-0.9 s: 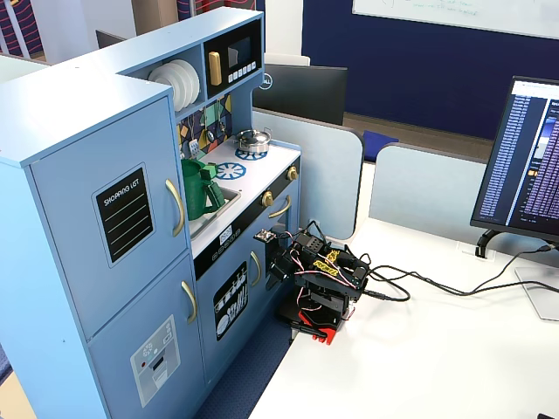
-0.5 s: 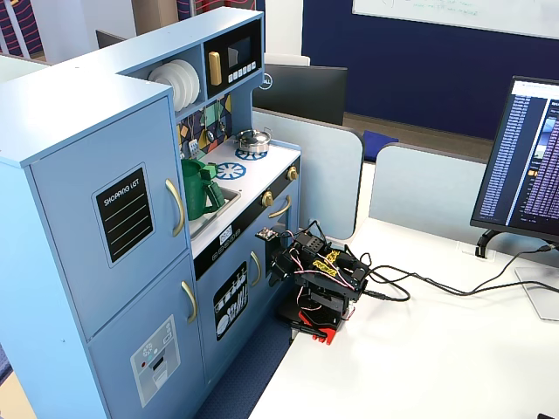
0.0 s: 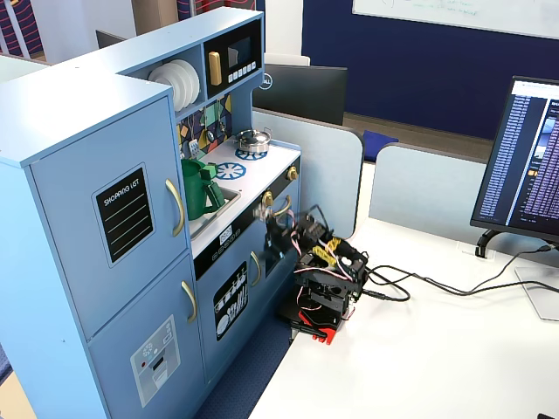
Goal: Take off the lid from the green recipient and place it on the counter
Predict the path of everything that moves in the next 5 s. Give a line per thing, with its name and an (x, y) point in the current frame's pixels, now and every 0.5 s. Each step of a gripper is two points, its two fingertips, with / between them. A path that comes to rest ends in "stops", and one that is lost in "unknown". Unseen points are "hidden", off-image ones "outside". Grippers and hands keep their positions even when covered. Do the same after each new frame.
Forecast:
green lid: (193, 169) (193, 169) (193, 169) (193, 169) (192, 169) (195, 161) (216, 143) (236, 146) (238, 171) stops
black robot gripper: (266, 271)/(264, 266) (224, 208)/(236, 193) (206, 188)/(219, 170) (195, 181)/(210, 165) (197, 176)/(206, 166) (202, 166)/(208, 159) (226, 150)/(232, 144) (244, 153)/(251, 149) (246, 177)/(254, 173) (244, 187)/(259, 180) (265, 219)/(268, 215)

